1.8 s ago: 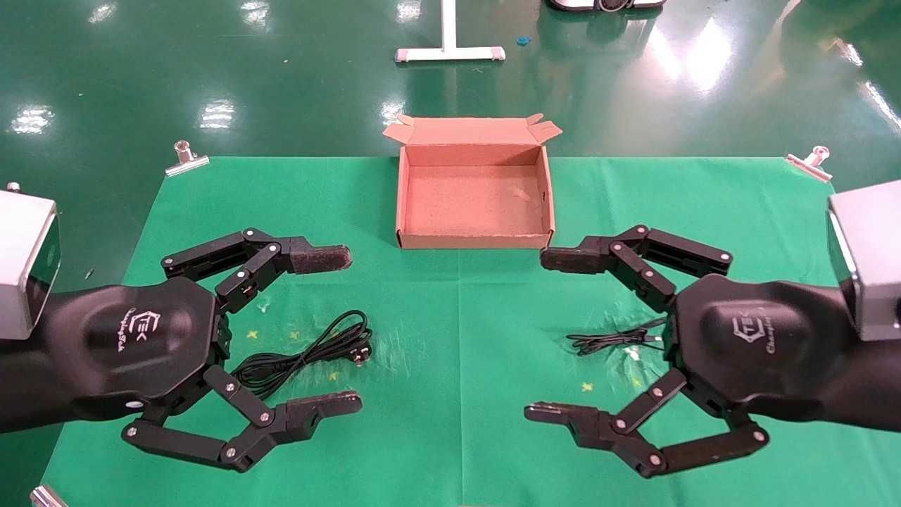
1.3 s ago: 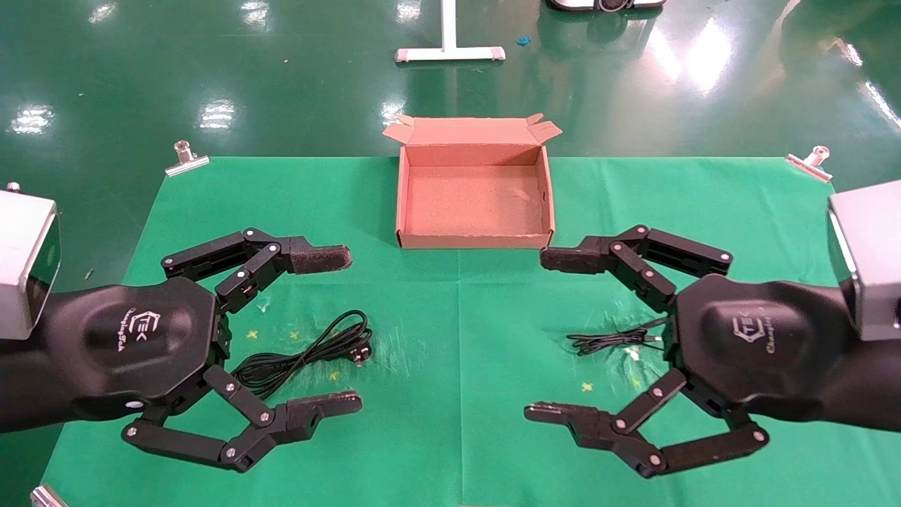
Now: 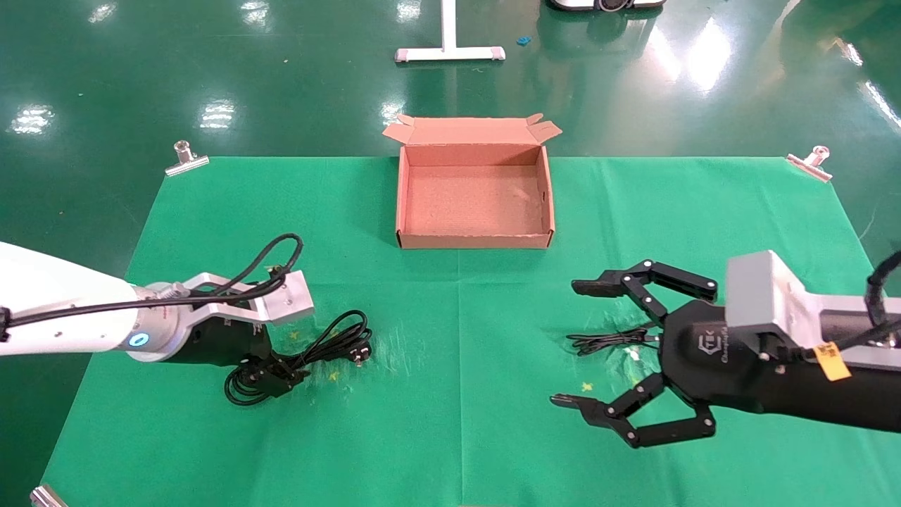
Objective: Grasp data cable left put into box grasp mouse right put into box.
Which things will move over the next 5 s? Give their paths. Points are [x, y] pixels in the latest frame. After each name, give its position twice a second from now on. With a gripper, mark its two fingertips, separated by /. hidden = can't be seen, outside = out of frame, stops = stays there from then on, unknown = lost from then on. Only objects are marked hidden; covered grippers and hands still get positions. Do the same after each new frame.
coiled black power cable: [298, 358] [298, 358] [298, 358] [298, 358] [298, 358] [298, 358] [298, 354] [297, 346] [301, 313] [314, 238] [441, 186]
black wired mouse: [710, 337] [710, 337] [710, 337] [710, 337] [710, 337] [710, 337] [710, 335] [710, 333] [713, 324] [721, 304] [698, 208]
robot's left gripper: [300, 373]/[287, 319] [302, 373]/[288, 320] [303, 373]/[289, 321] [303, 373]/[289, 321] [303, 373]/[289, 321] [303, 372]/[289, 322] [304, 366]/[294, 329] [304, 355]/[299, 339] [302, 347]/[300, 339] [332, 256]/[330, 248] [451, 196]/[450, 189]
robot's right gripper: [570, 388]/[585, 303] [578, 388]/[592, 304] [595, 387]/[608, 315] [606, 362]/[616, 304] [598, 348]/[610, 294] [598, 347]/[610, 295] [596, 342]/[606, 300] [596, 331]/[600, 311] [597, 322]/[598, 318] [620, 244]/[622, 241] [681, 125]/[683, 122]

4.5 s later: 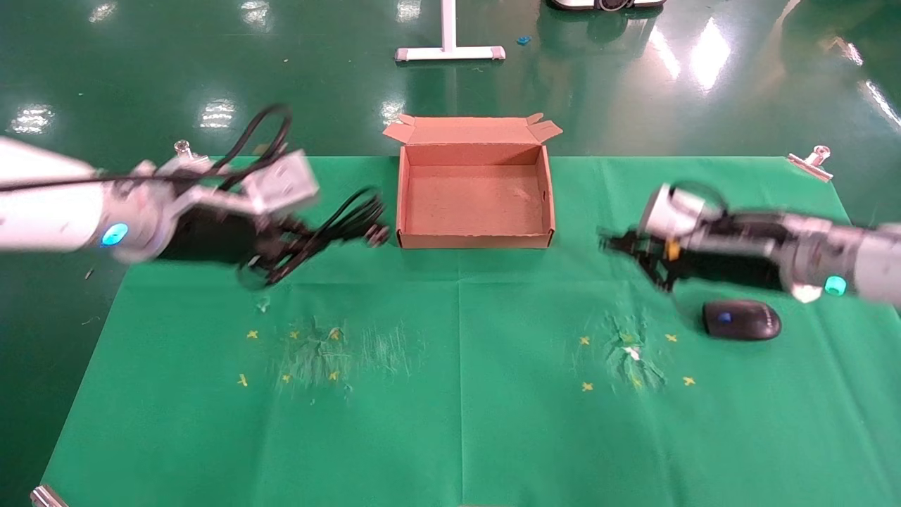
coiled black power cable: [314, 238] [441, 186] [473, 196] [468, 213] stops
black wired mouse: [721, 304] [698, 208] [694, 163] [664, 164] [579, 180] [494, 195] [470, 205] [486, 211] stops
robot's left gripper: [332, 256]/[330, 248] [451, 196]/[450, 189] [466, 196]/[465, 187] [377, 148]/[371, 129] [293, 130]/[274, 89] [293, 137]/[267, 85] stops
robot's right gripper: [620, 244]/[622, 241] [681, 125]/[683, 122] [720, 67]/[722, 64] [699, 22]/[702, 19] [590, 19]/[592, 15] [461, 95]/[462, 91] [477, 135]/[479, 132] [481, 137]/[484, 130] [481, 168]/[490, 144] [485, 237]/[505, 188] [491, 290]/[516, 225]

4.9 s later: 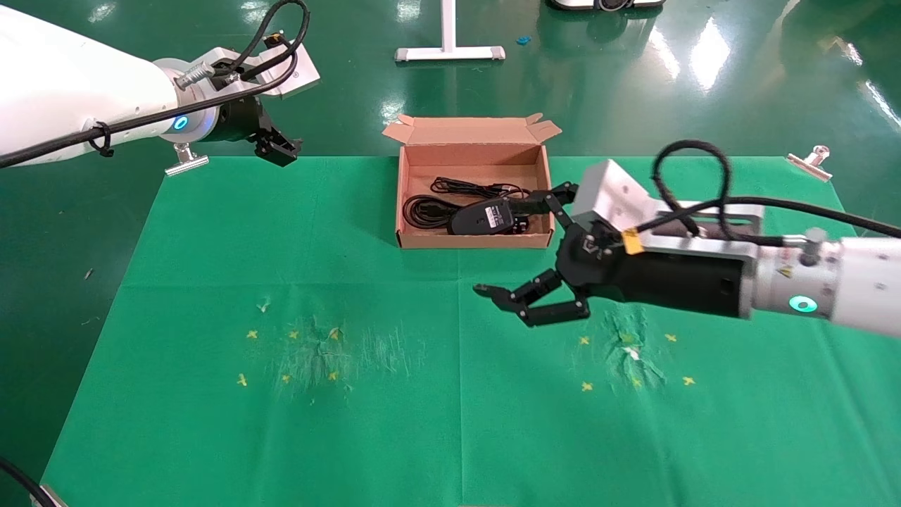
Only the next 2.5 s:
robot's left gripper: [291, 140]/[265, 85] [294, 147]/[267, 93] [331, 234]/[305, 188] [377, 308]/[353, 261] [400, 345]/[380, 285] [368, 378]/[357, 279]
robot's right gripper: [489, 280]/[514, 218] [507, 330]/[528, 250] [545, 386]/[556, 276] [551, 394]/[560, 279] stops

